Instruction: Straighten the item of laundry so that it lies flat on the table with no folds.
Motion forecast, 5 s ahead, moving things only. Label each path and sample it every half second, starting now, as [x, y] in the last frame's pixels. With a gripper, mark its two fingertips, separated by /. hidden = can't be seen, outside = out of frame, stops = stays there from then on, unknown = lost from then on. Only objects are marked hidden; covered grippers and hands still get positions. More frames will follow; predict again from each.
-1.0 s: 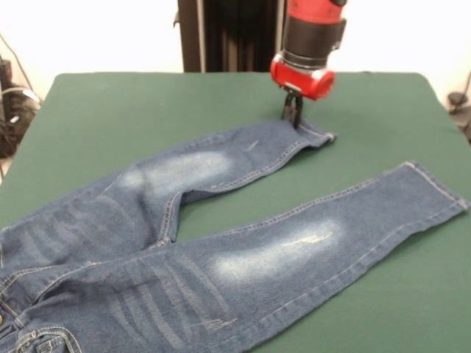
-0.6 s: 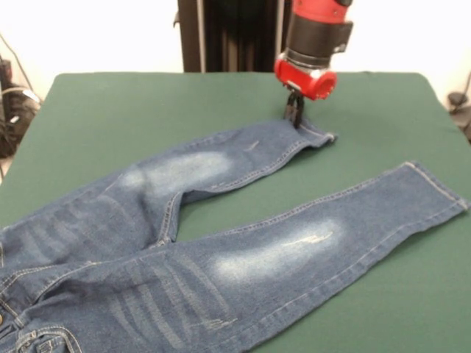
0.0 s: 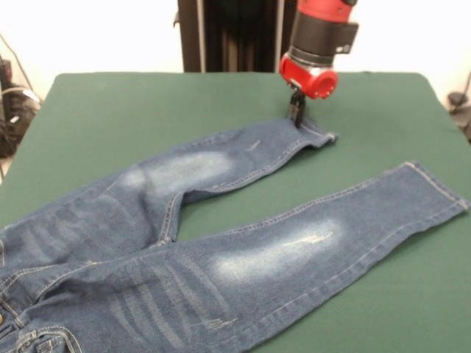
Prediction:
blue jeans: [182, 247] [189, 248] [197, 249] [204, 247] stops
gripper: [294, 125]/[294, 125] [320, 126]/[320, 126] [356, 124]/[356, 124] [376, 120]/[376, 120] [388, 122]/[373, 115] [389, 121]/[374, 113] [377, 112]/[363, 102] [317, 76]/[304, 65] [228, 47]/[217, 36] [172, 18]/[163, 8] [162, 2]/outside

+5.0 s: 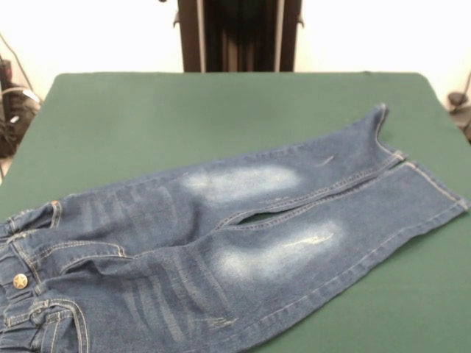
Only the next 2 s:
gripper: [163, 2]/outside outside outside stops

